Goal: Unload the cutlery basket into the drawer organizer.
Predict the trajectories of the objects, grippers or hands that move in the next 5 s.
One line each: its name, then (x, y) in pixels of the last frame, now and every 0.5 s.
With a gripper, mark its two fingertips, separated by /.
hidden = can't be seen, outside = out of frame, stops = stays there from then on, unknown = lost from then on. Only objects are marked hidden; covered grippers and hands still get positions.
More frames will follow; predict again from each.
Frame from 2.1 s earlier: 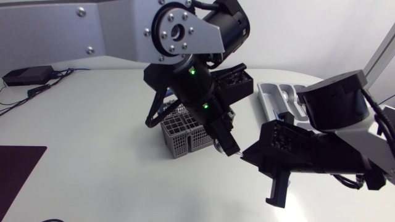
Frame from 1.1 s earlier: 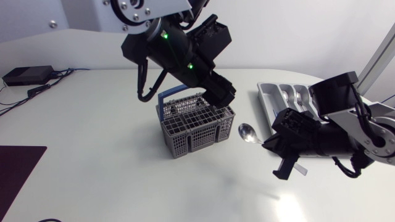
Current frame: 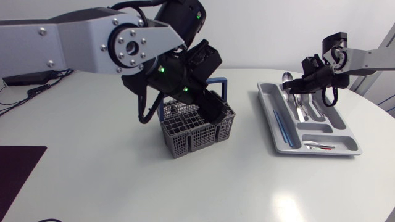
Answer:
large metal spoon: (293, 94) (294, 100) (293, 104) (293, 104) (293, 104) (293, 104) (293, 104) (293, 104) (293, 104) hidden hidden
small metal teaspoon: hidden hidden hidden hidden hidden hidden hidden (208, 111) (198, 112) stops
gray cutlery basket with blue handle: (196, 121) (196, 121) (196, 121) (196, 121) (194, 120) (193, 118) (192, 117) (192, 116) (181, 114) stops
black triangular gripper fingertip: (218, 112) (218, 112) (218, 109) (217, 104) (220, 109) (212, 119) (197, 132) (182, 145) (157, 139) (165, 127) (181, 114)
robot's left gripper: (203, 100)/(225, 121) (203, 100)/(225, 121) (204, 97)/(227, 117) (201, 101)/(225, 113) (201, 109)/(225, 117) (210, 118)/(236, 133) (177, 153)/(192, 179) (170, 144)/(183, 168) (148, 128)/(163, 149) (175, 112)/(193, 129) (188, 113)/(207, 119)
robot's right gripper: (290, 94)/(291, 94) (292, 99)/(292, 99) (289, 104)/(290, 104) (286, 105)/(298, 107) (287, 106)/(301, 108) (276, 106)/(290, 106) (246, 110)/(259, 108) (229, 120)/(241, 119) (211, 128)/(223, 126) (227, 121)/(239, 119) (236, 119)/(247, 119)

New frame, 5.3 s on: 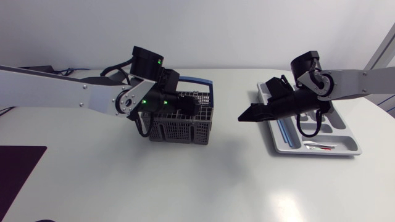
small metal teaspoon: (196, 112) hidden hidden hidden hidden (193, 111) (193, 110) (192, 100) (196, 103) (210, 128) (215, 142)
black triangular gripper fingertip: (191, 106) (194, 106) (198, 107) (198, 106) (198, 106) (189, 105) (182, 97) (177, 84) (178, 86) (190, 109) (193, 119)
robot's left gripper: (184, 106)/(204, 111) (189, 103)/(206, 107) (194, 107)/(208, 111) (200, 106)/(207, 109) (203, 106)/(206, 107) (196, 109)/(198, 109) (192, 101)/(194, 101) (190, 87)/(192, 87) (191, 97)/(193, 97) (210, 122)/(212, 123) (217, 135)/(218, 136)
robot's right gripper: (238, 120)/(249, 120) (238, 121)/(249, 120) (238, 120)/(249, 120) (238, 121)/(249, 121) (238, 123)/(249, 122) (238, 124)/(249, 124) (236, 125)/(247, 124) (236, 123)/(248, 121) (241, 120)/(254, 108) (222, 158)/(228, 128) (219, 171)/(220, 143)

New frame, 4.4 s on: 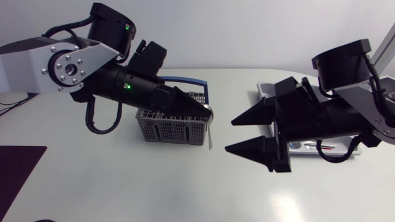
small metal teaspoon: (209, 125) (214, 139) (219, 154) (222, 164) (229, 162) (267, 149) (310, 143) (336, 140) (334, 141) (325, 144) (320, 145)
black triangular gripper fingertip: (189, 107) (192, 117) (196, 127) (197, 134) (198, 119) (192, 107) (175, 107) (165, 112) (160, 112) (156, 111) (146, 110)
robot's left gripper: (208, 119)/(209, 120) (215, 130)/(217, 131) (219, 149)/(220, 151) (222, 159)/(222, 161) (219, 140)/(225, 152) (194, 108)/(211, 118) (165, 102)/(186, 114) (153, 102)/(177, 118) (147, 103)/(171, 119) (145, 102)/(169, 118) (140, 98)/(164, 114)
robot's right gripper: (224, 151)/(232, 124) (219, 172)/(220, 142) (217, 178)/(216, 161) (217, 181)/(217, 176) (223, 178)/(223, 177) (265, 157)/(265, 157) (311, 145)/(311, 145) (333, 144)/(333, 144) (335, 135)/(335, 135) (325, 145)/(325, 145) (327, 149)/(333, 131)

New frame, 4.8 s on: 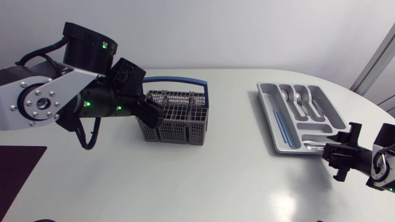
gray cutlery basket with blue handle: (173, 113) (173, 113) (173, 113) (174, 113) (174, 113) (175, 112) (175, 112) (179, 113) (182, 113) stops
black triangular gripper fingertip: (154, 111) (135, 109) (120, 111) (120, 125) (120, 140) (120, 149) stops
robot's left gripper: (145, 101)/(169, 117) (123, 92)/(148, 106) (110, 104)/(133, 114) (122, 109)/(142, 119) (140, 109)/(158, 121) (138, 107)/(157, 119) (125, 111)/(144, 121) (144, 116)/(161, 127) (151, 124)/(169, 136) (155, 127)/(172, 140) (144, 120)/(162, 130)
robot's right gripper: (323, 150)/(326, 140) (315, 146)/(324, 124) (261, 127)/(275, 105) (218, 125)/(232, 109) (214, 126)/(228, 111) (214, 123)/(229, 108) (215, 126)/(229, 111) (210, 126)/(224, 111) (216, 128)/(231, 113) (222, 130)/(237, 115) (221, 131)/(237, 115)

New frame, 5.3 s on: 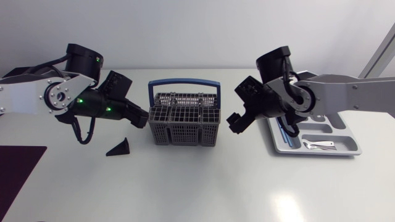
robot's left gripper: (140, 113)/(159, 124) (110, 99)/(133, 111) (67, 96)/(97, 108) (46, 100)/(81, 112) (36, 104)/(75, 117) (30, 109)/(71, 122) (32, 115)/(73, 128) (40, 125)/(79, 137) (44, 128)/(81, 139) (45, 129)/(82, 139) (55, 135)/(90, 146)
robot's right gripper: (229, 122)/(247, 106) (259, 105)/(284, 89) (295, 107)/(328, 92) (320, 118)/(360, 103) (333, 123)/(378, 111) (337, 129)/(383, 117) (335, 137)/(382, 126) (332, 142)/(377, 132) (331, 144)/(375, 135) (326, 146)/(369, 137) (315, 151)/(355, 139)

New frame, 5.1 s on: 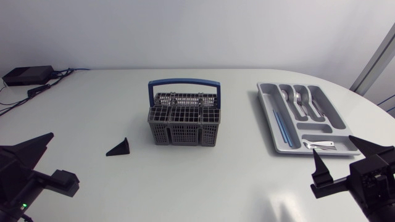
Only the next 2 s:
robot's left gripper: (58, 137)/(92, 148) (65, 142)/(97, 154) (63, 143)/(95, 153) (58, 142)/(90, 146) (52, 138)/(86, 140)
robot's right gripper: (311, 152)/(349, 138) (308, 152)/(346, 138) (313, 152)/(351, 139) (311, 147)/(350, 138) (312, 139)/(349, 137)

